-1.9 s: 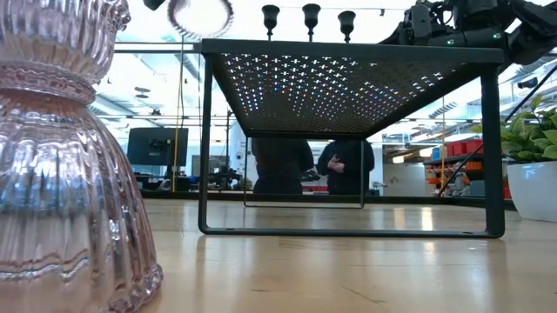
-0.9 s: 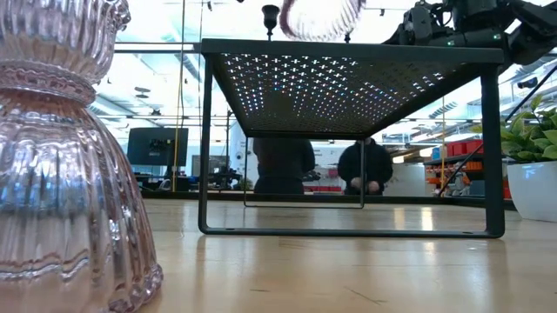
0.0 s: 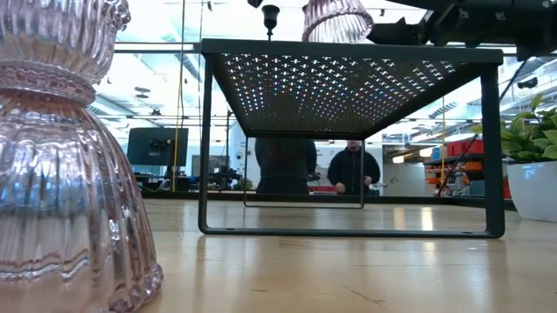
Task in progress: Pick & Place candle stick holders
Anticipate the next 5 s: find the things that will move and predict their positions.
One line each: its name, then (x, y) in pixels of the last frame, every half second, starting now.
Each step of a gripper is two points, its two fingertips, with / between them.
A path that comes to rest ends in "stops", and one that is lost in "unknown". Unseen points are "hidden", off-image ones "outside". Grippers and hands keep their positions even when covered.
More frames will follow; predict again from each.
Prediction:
pink ribbed glass candle holder: (338, 17) (318, 17) (308, 17) (313, 15) (318, 10) (347, 13) (376, 16) (404, 19) (425, 22) (421, 22) (418, 23)
robot's right gripper: outside/(358, 30) outside/(299, 15) outside/(292, 15) outside/(296, 12) outside outside/(321, 9) outside outside (404, 1)/(403, 14) (401, 5)/(400, 19) (399, 2)/(397, 29)

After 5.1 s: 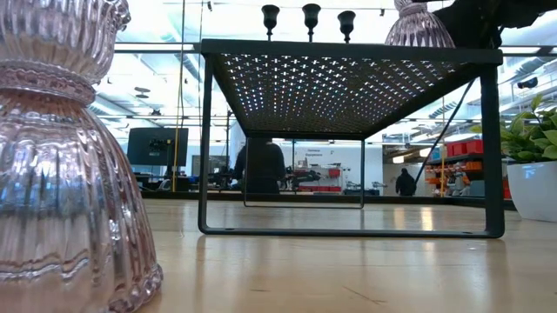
robot's right gripper: outside/(396, 32) outside/(395, 19) outside/(408, 5) outside/(419, 2) outside outside stops

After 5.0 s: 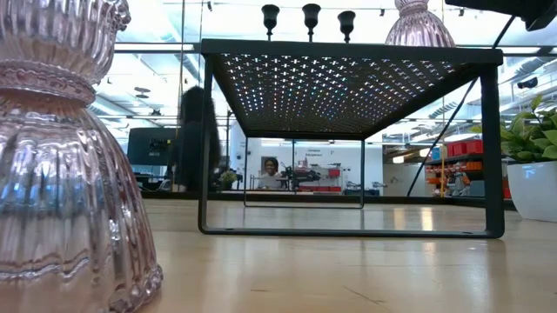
green ribbed glass candle holder: hidden hidden (157, 3) (277, 10) (304, 14) (331, 18) (341, 21) (340, 21) (345, 22) stops
robot's left gripper: outside outside outside outside outside (336, 3)/outside (343, 18)/(350, 2) (344, 25)/(354, 3) (351, 21)/(360, 2) (351, 23)/(363, 3) (349, 21)/outside

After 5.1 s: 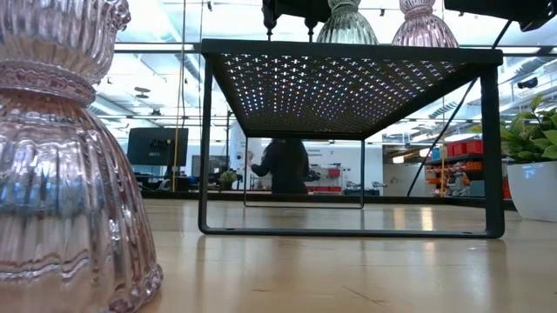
pink ribbed glass candle holder: (63, 161) (63, 161) (63, 161) (63, 161) (63, 161) (63, 161) (67, 162) (74, 165) (82, 165) (89, 158) hidden
robot's left gripper: (349, 21)/outside (341, 23)/outside (254, 31)/outside outside outside outside (39, 79)/outside (122, 96)/(87, 62) (150, 130)/(138, 125) (150, 124)/(144, 119) outside
robot's right gripper: outside/(448, 2) outside/(448, 2) outside/(446, 5) outside/(448, 5) outside/(448, 4) outside outside outside stops

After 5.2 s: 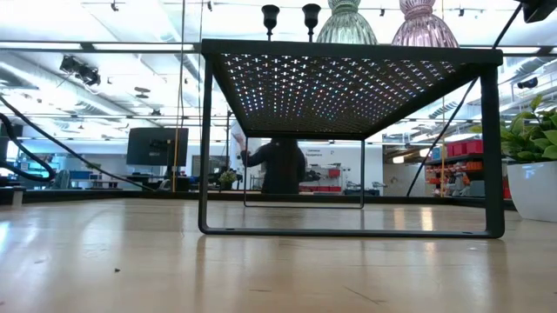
robot's left gripper: outside outside outside outside (281, 3)/outside (281, 5)/outside (280, 7)/outside (276, 4)/outside outside outside outside

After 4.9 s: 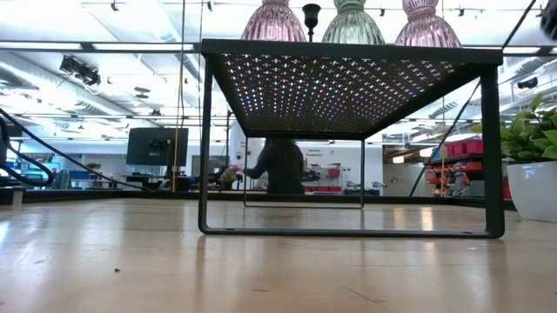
robot's left gripper: outside outside (124, 10)/(129, 1) (118, 35)/(122, 27) (114, 61)/(118, 52) (110, 91)/(110, 80) (84, 129)/(69, 118) (16, 161)/outside (59, 152)/(49, 126) (104, 136)/(109, 110) (97, 135)/(101, 105)
robot's right gripper: outside outside outside (464, 13)/(467, 24) (457, 30)/(460, 39) (454, 43)/(456, 57) (454, 44)/(456, 57) (453, 44)/(458, 59) (460, 59)/(472, 73) (471, 68)/(488, 79) (471, 69)/(489, 79)

